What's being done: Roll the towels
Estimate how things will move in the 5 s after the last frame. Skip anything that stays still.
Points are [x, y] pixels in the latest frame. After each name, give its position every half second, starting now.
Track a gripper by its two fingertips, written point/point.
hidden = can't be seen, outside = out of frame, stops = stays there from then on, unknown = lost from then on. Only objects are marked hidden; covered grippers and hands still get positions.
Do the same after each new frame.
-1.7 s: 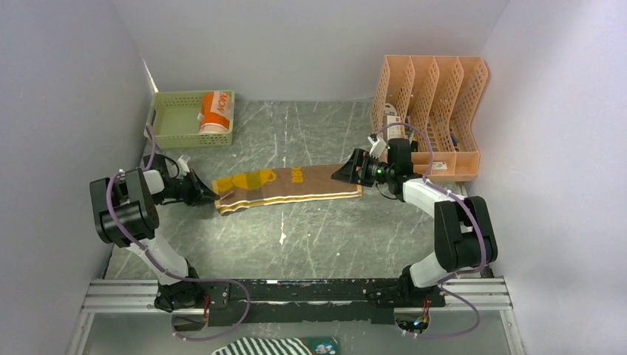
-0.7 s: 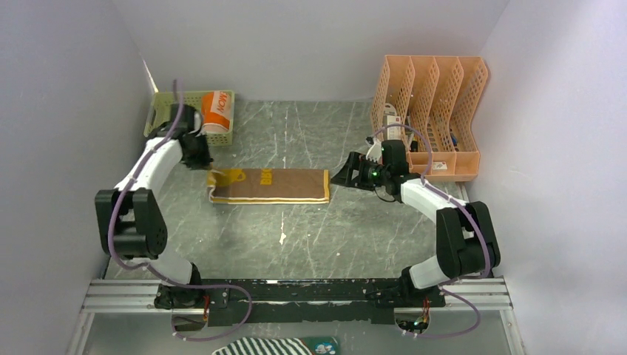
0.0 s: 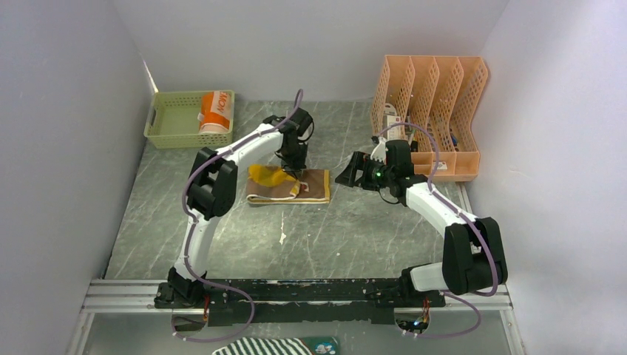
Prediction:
brown and yellow towel: [288, 185] [290, 185] [292, 185] [293, 185] [293, 185] [293, 185] [293, 185] [293, 185] [293, 185] [293, 185] [303, 185]
robot's left gripper: [301, 179]/[301, 179] [313, 183]/[313, 183] [317, 182]/[317, 182] [321, 182]/[321, 182] [316, 179]/[337, 172] [259, 147]/[277, 136] [257, 178]/[273, 168] [257, 178]/[274, 168] [266, 165]/[278, 159] [277, 171]/[284, 165] [259, 175]/[267, 168]
robot's right gripper: [336, 179]/[354, 183] [337, 181]/[354, 184] [337, 183]/[355, 186] [337, 185]/[355, 189] [337, 187]/[355, 191] [297, 174]/[314, 170] [282, 184]/[299, 183] [301, 186]/[319, 185] [288, 173]/[308, 168] [289, 178]/[307, 174] [316, 166]/[332, 169]

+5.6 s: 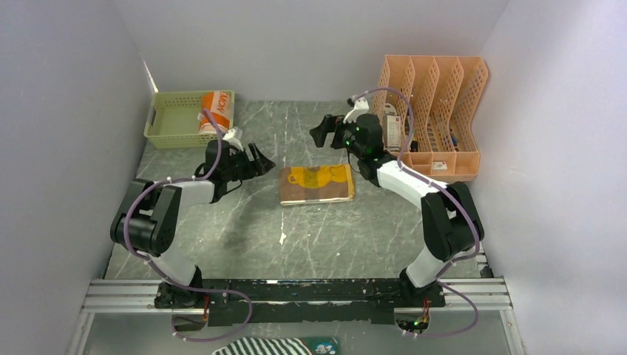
brown and yellow towel: [316, 184] [316, 184] [315, 184] [311, 182] [304, 185] [295, 182] stops
robot's left gripper: [260, 168]/[275, 164] [278, 188]/[288, 187] [286, 195]/[287, 195] [288, 205]/[303, 198] [269, 189]/[287, 183] [262, 196]/[280, 191] [266, 200]/[281, 197] [269, 193]/[281, 192] [274, 192]/[283, 193] [268, 185]/[277, 186] [270, 190]/[277, 190]
robot's right gripper: [311, 131]/[335, 129] [338, 179]/[358, 179] [346, 185]/[350, 185] [325, 167]/[334, 163] [302, 162]/[308, 151] [287, 160]/[290, 147] [281, 156]/[284, 143] [289, 163]/[294, 149] [283, 163]/[286, 160] [285, 182]/[286, 181] [288, 181]/[289, 181]

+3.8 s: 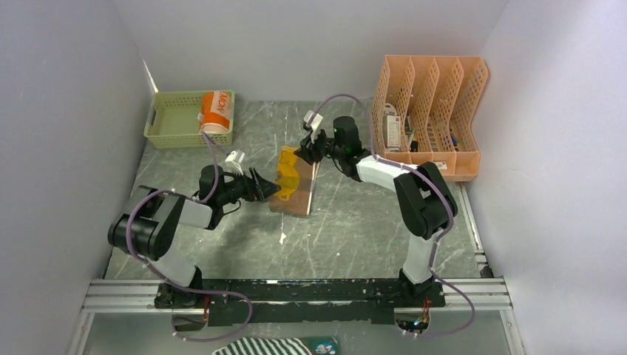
robot's left gripper: [269, 186]/[280, 187] [274, 190]/[282, 191] [268, 185]/[277, 186] [272, 192]/[278, 192] [278, 193]/[285, 194] [281, 208]/[285, 208] [277, 221]/[281, 217] [275, 199]/[283, 197] [275, 187]/[277, 187] [267, 192]/[273, 192] [263, 203]/[270, 202]
robot's right gripper: [293, 153]/[298, 145] [284, 173]/[285, 173] [286, 181]/[287, 181] [289, 181]/[289, 181] [289, 181]/[290, 181] [291, 181]/[291, 181] [293, 180]/[294, 180] [295, 178]/[295, 178] [304, 181]/[318, 163] [303, 214]/[304, 189] [301, 215]/[299, 201]

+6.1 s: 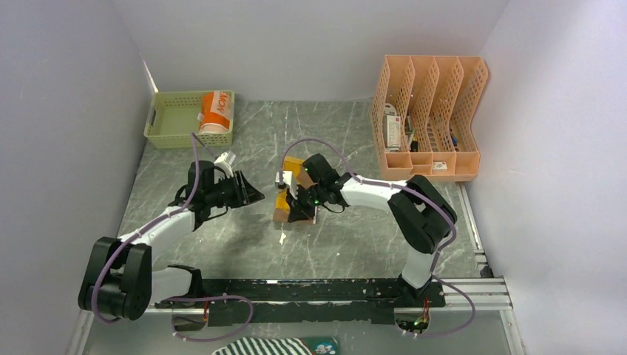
robot's left gripper: [257, 197]/[263, 195] [259, 195]/[265, 194] [265, 198]/[269, 197] [279, 216]/[283, 215] [278, 209]/[282, 207] [277, 213]/[281, 211] [277, 212]/[281, 211] [279, 211]/[282, 210] [279, 211]/[282, 209] [277, 212]/[280, 210] [266, 200]/[271, 197]
robot's right gripper: [288, 221]/[288, 220] [278, 219]/[278, 219] [286, 210]/[286, 210] [288, 209]/[288, 209] [288, 209]/[288, 209] [283, 206]/[294, 197] [285, 217]/[296, 190] [287, 226]/[291, 200] [286, 234]/[287, 210] [284, 227]/[288, 208] [286, 216]/[288, 210]

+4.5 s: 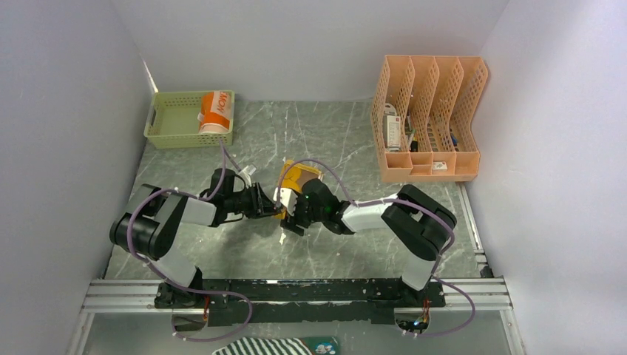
brown and yellow towel: [297, 191] [293, 190] [287, 216] [289, 215] [290, 214] [291, 212] [289, 209] [287, 207] [287, 204] [290, 205] [291, 208]
robot's left gripper: [276, 212]/[280, 210] [265, 197]/[271, 194] [265, 198]/[270, 196] [274, 206]/[277, 205] [278, 225]/[281, 224] [281, 220]/[284, 219] [283, 216]/[286, 215] [284, 212]/[288, 211] [283, 208]/[287, 206] [261, 167]/[268, 166] [264, 196]/[270, 194]
robot's right gripper: [284, 226]/[289, 208] [286, 214]/[287, 211] [280, 239]/[281, 238] [282, 231]/[283, 231] [283, 225]/[284, 225] [285, 215]/[292, 214] [290, 215]/[298, 198] [290, 235]/[296, 217] [293, 222]/[295, 219] [293, 219]/[294, 218] [290, 222]/[290, 222]

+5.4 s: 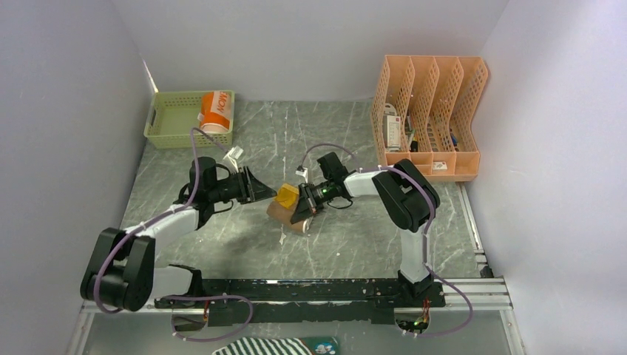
brown and yellow towel: [293, 209] [295, 209] [297, 206] [294, 204] [291, 204] [292, 203] [295, 199] [295, 195] [294, 196] [294, 195] [290, 181]
robot's left gripper: [272, 194]/[276, 193] [285, 217]/[290, 216] [292, 205]/[295, 204] [293, 204]/[297, 203] [294, 201]/[298, 200] [261, 176]/[267, 174] [275, 194]/[283, 192] [275, 204]/[290, 197] [285, 196]/[297, 186] [293, 194]/[301, 188] [289, 178]/[295, 176]
robot's right gripper: [293, 222]/[294, 222] [295, 222]/[296, 222] [304, 209]/[310, 206] [299, 216]/[311, 199] [298, 220]/[305, 207] [300, 211]/[303, 207] [297, 205]/[300, 204] [302, 199]/[304, 200] [301, 201]/[303, 202] [297, 201]/[299, 202] [294, 193]/[300, 200]

